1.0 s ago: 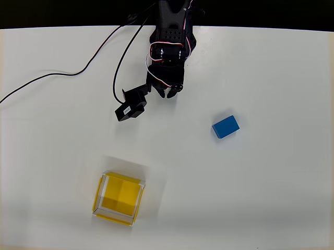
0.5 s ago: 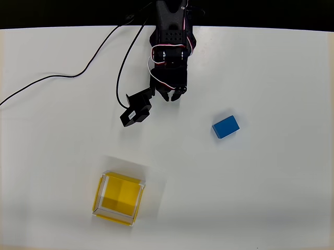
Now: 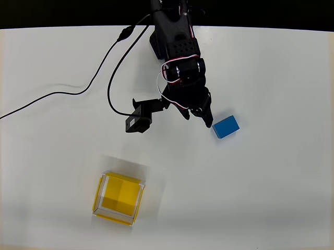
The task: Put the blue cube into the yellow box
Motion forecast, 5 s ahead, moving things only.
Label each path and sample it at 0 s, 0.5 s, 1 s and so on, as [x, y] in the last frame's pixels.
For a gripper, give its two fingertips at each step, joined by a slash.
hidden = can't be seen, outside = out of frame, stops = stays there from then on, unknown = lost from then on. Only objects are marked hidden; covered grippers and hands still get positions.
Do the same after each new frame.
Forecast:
blue cube: [226, 127] [226, 127] hidden hidden hidden hidden hidden hidden hidden hidden [165, 167]
gripper: [189, 121]/[205, 127] [208, 132]/[227, 147] [216, 129]/[233, 146] [219, 125]/[235, 141] [222, 125]/[237, 142] [216, 118]/[229, 135] [216, 121]/[228, 139] [216, 122]/[228, 139] [216, 123]/[226, 133] [213, 123]/[222, 132] [180, 149]/[191, 157]

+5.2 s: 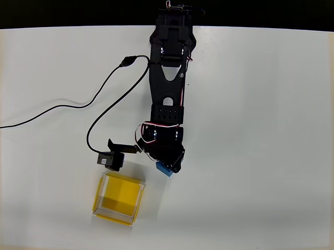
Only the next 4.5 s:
blue cube: [165, 167] [144, 181] [123, 195] [108, 205] [116, 200] [124, 196] [129, 193] stops
gripper: [161, 161]/[172, 170] [118, 195]/[130, 203] [97, 208]/[109, 216] [99, 209]/[111, 217] [103, 208]/[120, 219] [131, 206]/[145, 211] [179, 155]/[188, 155] [177, 125]/[180, 125] [169, 112]/[171, 112] [166, 98]/[167, 98]

